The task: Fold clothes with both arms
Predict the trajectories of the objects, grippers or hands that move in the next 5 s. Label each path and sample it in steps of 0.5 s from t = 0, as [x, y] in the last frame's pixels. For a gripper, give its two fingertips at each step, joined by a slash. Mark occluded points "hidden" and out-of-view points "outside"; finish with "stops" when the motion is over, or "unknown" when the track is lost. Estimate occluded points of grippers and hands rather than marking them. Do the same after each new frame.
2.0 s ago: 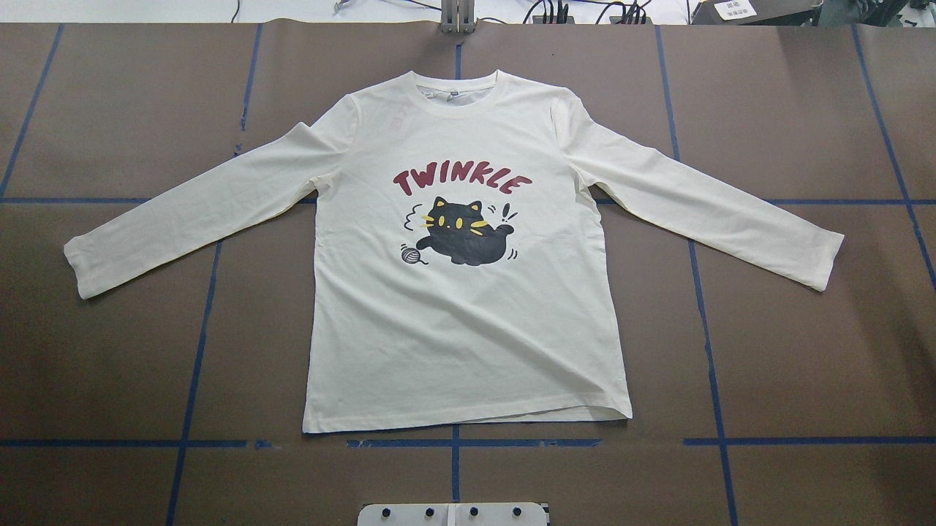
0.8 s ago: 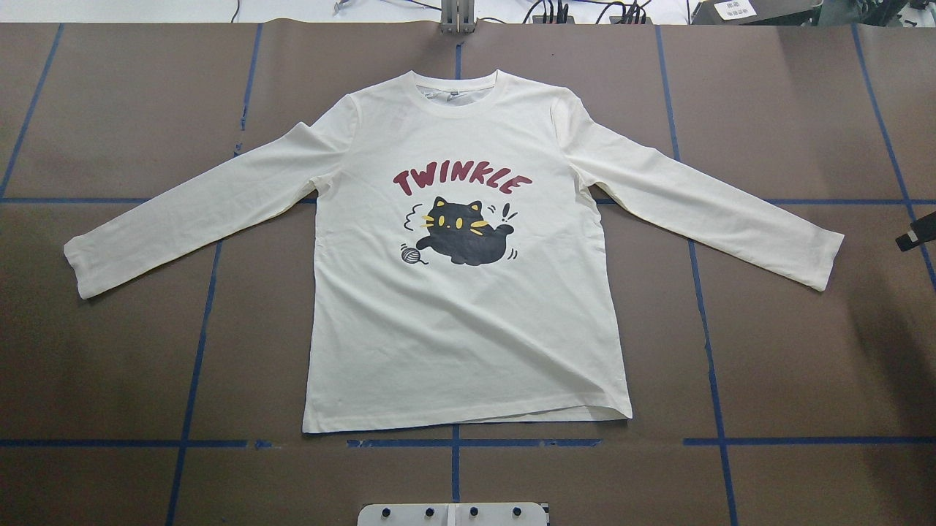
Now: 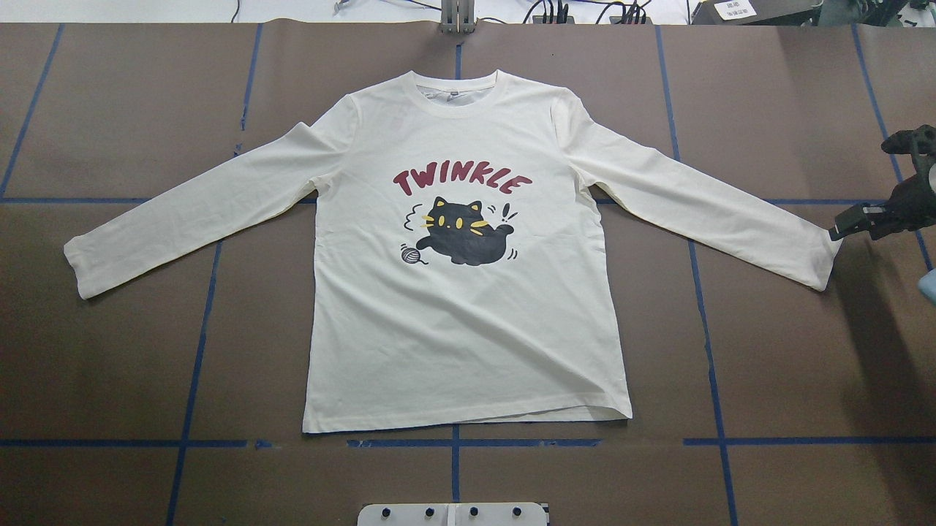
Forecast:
robot's right gripper: [832, 237]/[874, 235] [827, 245]/[837, 245] [771, 227]/[771, 227] [722, 225]/[723, 225] [796, 218]/[813, 222] [823, 220]/[850, 226] [825, 224]/[849, 229] [820, 231]/[843, 236] [832, 245]/[833, 245] [756, 212]/[757, 212] [573, 154]/[573, 154]

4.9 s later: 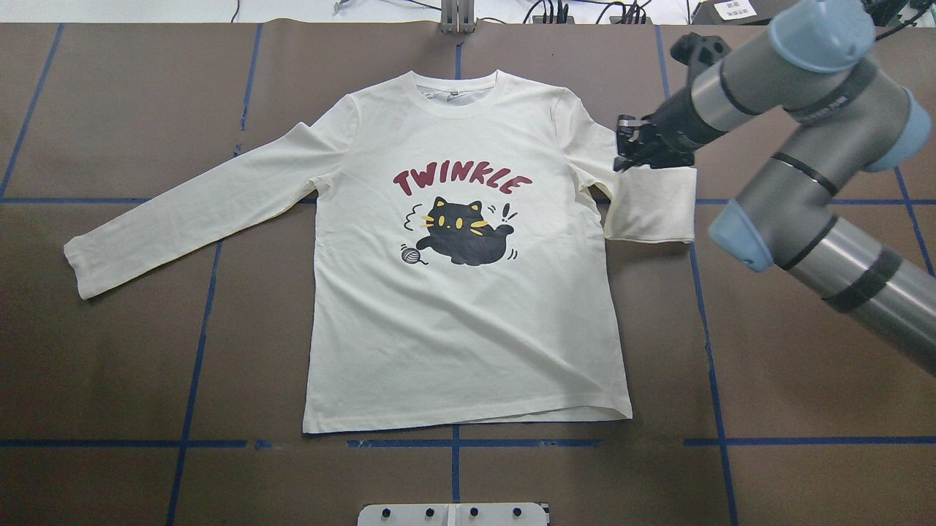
white long-sleeve cat shirt: [445, 245] [434, 250] [430, 251] [430, 251] [430, 251] [430, 251] [430, 251] [431, 251] [440, 250] [454, 253] [461, 256]
robot's left gripper: outside outside outside outside/[9, 231] [20, 218]/[68, 226] [43, 228]/[82, 233] [61, 236]/[88, 240] [87, 237]/[88, 237] [161, 202]/[162, 202] [419, 172]/[419, 171] [555, 187]/[560, 185]
robot's right gripper: [615, 166]/[616, 166] [392, 144]/[393, 144] [294, 190]/[320, 197] [334, 142]/[390, 164] [522, 119]/[572, 140] [555, 123]/[605, 142] [556, 123]/[606, 142] [557, 123]/[607, 143] [605, 123]/[654, 143] [718, 113]/[766, 129] [752, 114]/[799, 130]

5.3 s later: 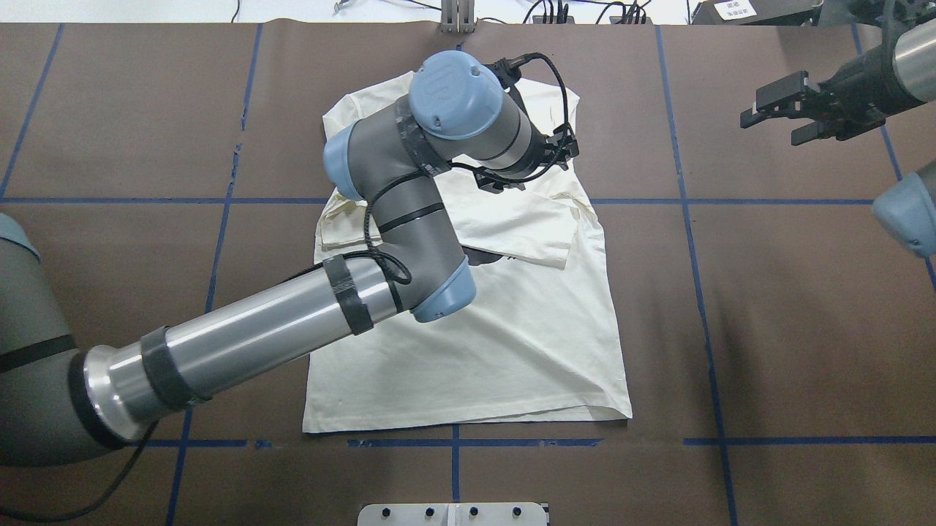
robot's left gripper: [524, 184]/[559, 168] [394, 190]/[432, 175] [296, 219]/[332, 210] [288, 223]/[326, 214] [289, 224]/[329, 214] [286, 224]/[327, 214] [285, 225]/[326, 215] [286, 224]/[327, 214] [286, 224]/[328, 213] [277, 241]/[320, 227] [280, 371]/[321, 353]
robot's right gripper: [740, 125]/[788, 141] [620, 229]/[669, 250] [563, 369]/[614, 393] [576, 396]/[622, 420] [585, 383]/[629, 408] [587, 381]/[631, 407] [590, 382]/[634, 407] [597, 383]/[636, 405] [614, 390]/[626, 397] [619, 390]/[620, 391] [621, 384]/[622, 385]

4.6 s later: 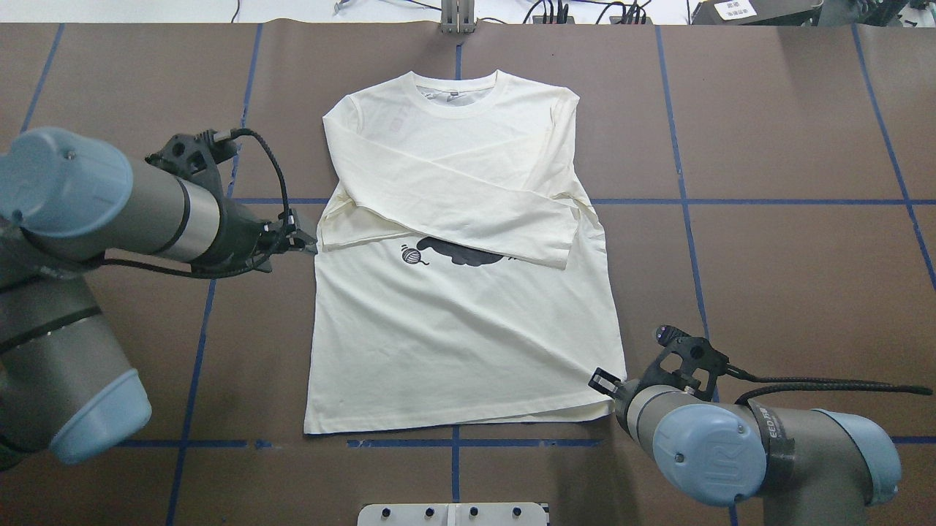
white long-sleeve cat shirt: [461, 256] [461, 256] [461, 256] [461, 256] [461, 256] [461, 256] [461, 256] [465, 263] [471, 272] [471, 240] [468, 213]
robot's left gripper: [274, 267]/[315, 251] [283, 395]/[324, 376] [290, 439]/[331, 421] [291, 443]/[330, 426] [299, 437]/[325, 426] [319, 421]/[320, 420] [324, 410]/[325, 409] [313, 413]/[314, 412] [326, 381]/[328, 380] [327, 214]/[328, 213] [325, 147]/[326, 147]
robot's right gripper: [620, 389]/[621, 389] [621, 382]/[622, 382] [622, 379]/[623, 380] [623, 379]/[624, 379] [623, 378]/[624, 379] [623, 378]/[624, 378] [623, 377]/[623, 378] [636, 391]/[637, 392] [647, 357]/[648, 358] [618, 206]/[619, 207] [610, 142]/[611, 142]

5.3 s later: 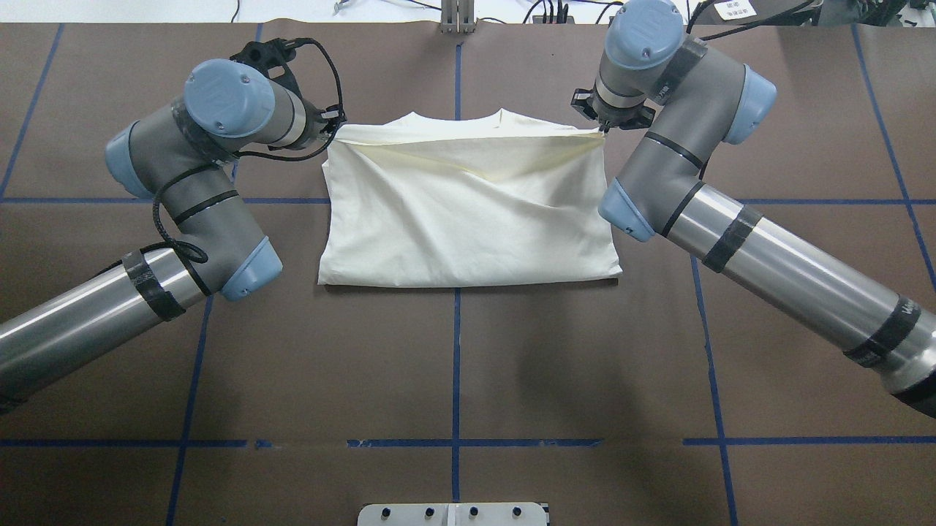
white long-sleeve cat shirt: [467, 205] [467, 203] [467, 203] [467, 203] [467, 203] [468, 205] [509, 268] [558, 343] stops
robot's left gripper: [324, 135]/[325, 135] [307, 122]/[329, 115] [286, 131]/[313, 123] [284, 132]/[311, 123] [284, 132]/[311, 123] [284, 131]/[311, 123] [285, 138]/[313, 129] [305, 186]/[335, 174] [360, 298]/[389, 285] [368, 319]/[396, 307] [374, 308]/[402, 297]
robot's right gripper: [604, 127]/[605, 128] [584, 122]/[609, 130] [596, 201]/[644, 225] [592, 243]/[635, 268] [603, 254]/[624, 267] [612, 263]/[612, 264] [649, 363]/[650, 363] [636, 500]/[648, 504] [617, 395]/[672, 422] [628, 321]/[681, 353] [630, 315]/[684, 346]

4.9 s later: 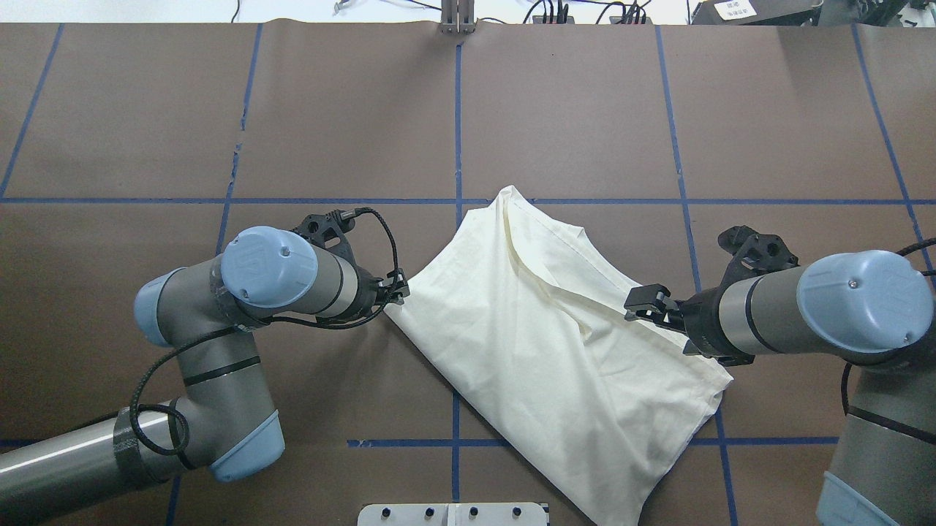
white long-sleeve cat shirt: [562, 348] [562, 348] [524, 315] [482, 279] [449, 250] stops
robot's left gripper: [373, 311]/[401, 299] [382, 302]/[397, 295] [360, 235]/[361, 234] [359, 116]/[359, 115] [353, 104]/[370, 95] [328, 124]/[347, 114] stops
robot's right gripper: [630, 315]/[683, 346] [631, 315]/[684, 346] [630, 313]/[683, 344] [602, 302]/[653, 333] [556, 288]/[605, 319] [503, 290]/[548, 324] [489, 300]/[534, 333] [491, 323]/[535, 353] [506, 336]/[548, 364] [512, 341]/[544, 362] [520, 350]/[534, 359]

